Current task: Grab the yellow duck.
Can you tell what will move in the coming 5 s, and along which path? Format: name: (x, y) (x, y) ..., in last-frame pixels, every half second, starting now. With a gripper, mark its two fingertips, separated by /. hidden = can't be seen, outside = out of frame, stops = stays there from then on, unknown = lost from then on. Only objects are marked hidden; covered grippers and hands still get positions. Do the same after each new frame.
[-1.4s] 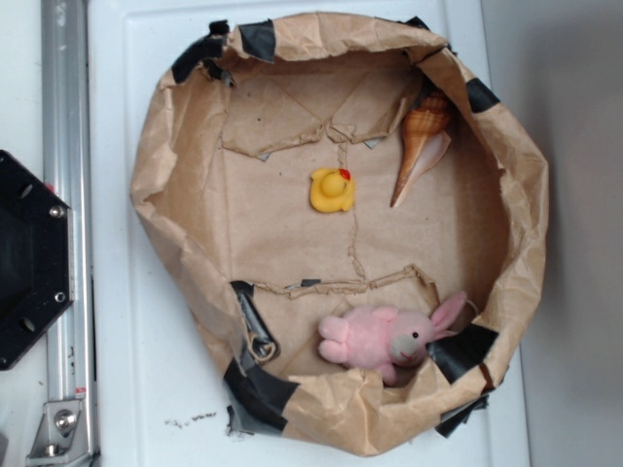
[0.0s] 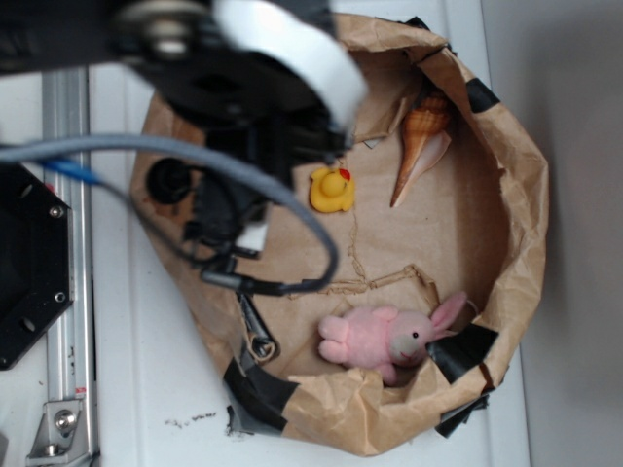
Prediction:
black robot gripper: (243, 146)/(316, 156) (285, 159)/(351, 174) (306, 170)/(368, 188) (296, 175)/(358, 197) (286, 180)/(349, 205) (280, 184)/(343, 211) (290, 178)/(351, 204) (287, 178)/(349, 203) (284, 180)/(346, 205) (292, 180)/(353, 205) (297, 180)/(359, 206)

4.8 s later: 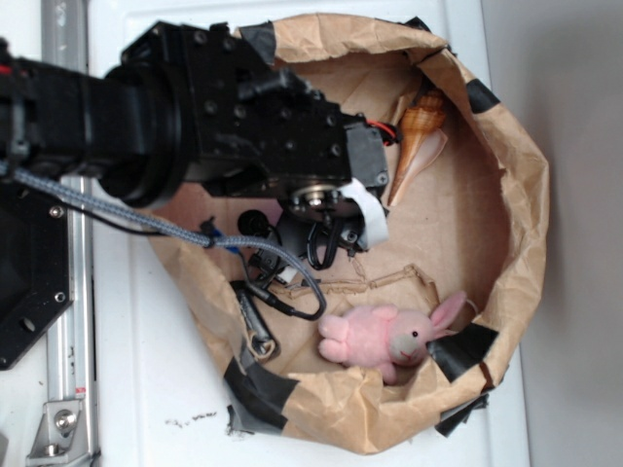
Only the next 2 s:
black robot gripper: (296, 180)/(357, 205) (301, 180)/(362, 206) (310, 176)/(369, 201) (311, 164)/(365, 187) (297, 141)/(346, 163)

